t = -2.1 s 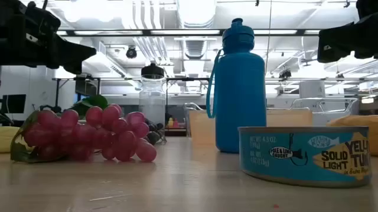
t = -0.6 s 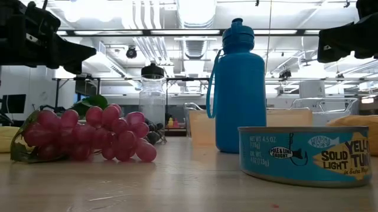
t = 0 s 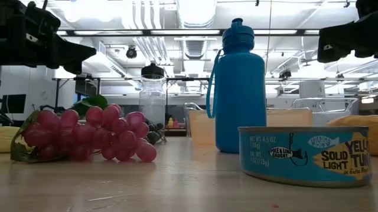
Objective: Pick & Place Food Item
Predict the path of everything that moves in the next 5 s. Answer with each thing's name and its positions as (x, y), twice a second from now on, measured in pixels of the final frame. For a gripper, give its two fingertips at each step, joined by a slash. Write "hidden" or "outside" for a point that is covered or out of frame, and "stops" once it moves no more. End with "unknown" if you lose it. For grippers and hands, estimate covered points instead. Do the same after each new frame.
robot's right gripper: (322, 33)/(321, 33) (321, 22)/(321, 22) outside outside outside outside outside outside (225, 10)/(221, 22) (230, 15)/(225, 27) (229, 23)/(225, 32)

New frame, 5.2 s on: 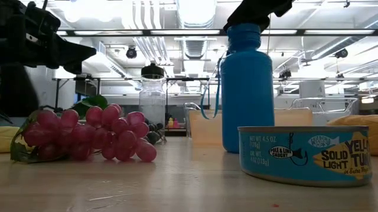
robot's right gripper: (229, 25)/(226, 31) (228, 26)/(226, 30) (231, 14)/(227, 22) (241, 10)/(236, 18) (243, 4)/(239, 11) (243, 10)/(238, 18) (244, 6)/(239, 13) (244, 11)/(240, 16) (245, 5)/(238, 15) (249, 14)/(240, 24) (245, 21)/(241, 26)

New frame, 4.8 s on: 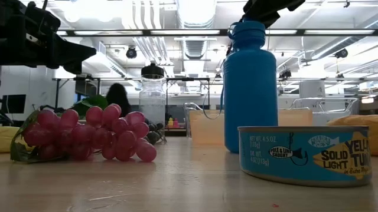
blue water bottle: (250, 91) (250, 90) (250, 90) (250, 89) (249, 76) (246, 43) (247, 31) (253, 41) (276, 55) (288, 63) (293, 72)
robot's right gripper: (247, 19)/(241, 26) (245, 22)/(242, 25) (245, 22)/(242, 26) (246, 20)/(243, 24) (246, 9)/(242, 13) outside outside (260, 4)/(261, 7) (278, 23)/(281, 24) (289, 41)/(292, 41) (288, 44)/(291, 45)

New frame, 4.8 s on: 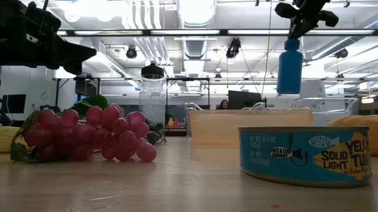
blue water bottle: (290, 68) (296, 78) (301, 89) (300, 100) (299, 103) (301, 104) (303, 107) stops
robot's right gripper: (288, 40)/(291, 41) (289, 50)/(293, 50) (297, 65)/(300, 64) (295, 73)/(298, 73) (296, 77)/(300, 77) (296, 77)/(301, 77) (297, 79)/(301, 79) (297, 81)/(302, 80) (295, 80)/(304, 80) (287, 59)/(297, 60) (269, 44)/(272, 45)

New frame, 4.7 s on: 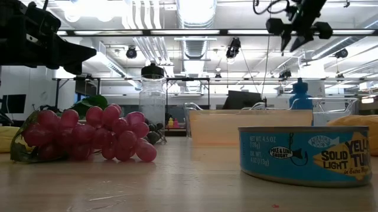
robot's right gripper: (280, 51)/(288, 51) (265, 41)/(265, 41) (261, 30)/(261, 30) (267, 39)/(267, 39) (275, 59)/(275, 59) (275, 59)/(275, 59) (276, 60)/(277, 66) (278, 64)/(279, 72) (295, 68)/(300, 79) (312, 85)/(324, 95) (333, 113)/(348, 115)

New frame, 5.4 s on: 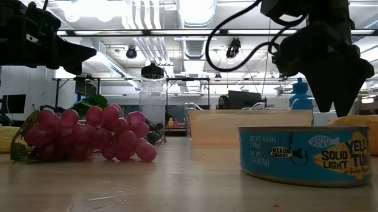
golden bread roll: (364, 135) (364, 135) (365, 135) (365, 133) (341, 115) (287, 74) (240, 57) (239, 74) (241, 85) (244, 92) (247, 100)
robot's right gripper: (326, 112)/(344, 117) (332, 119)/(350, 123) (342, 133)/(359, 134) (342, 137)/(352, 137) (313, 118)/(323, 120) (258, 71)/(268, 75) (224, 53)/(234, 56) (228, 70)/(239, 70) (232, 81)/(243, 82) (238, 87)/(248, 87) (239, 95)/(250, 95)

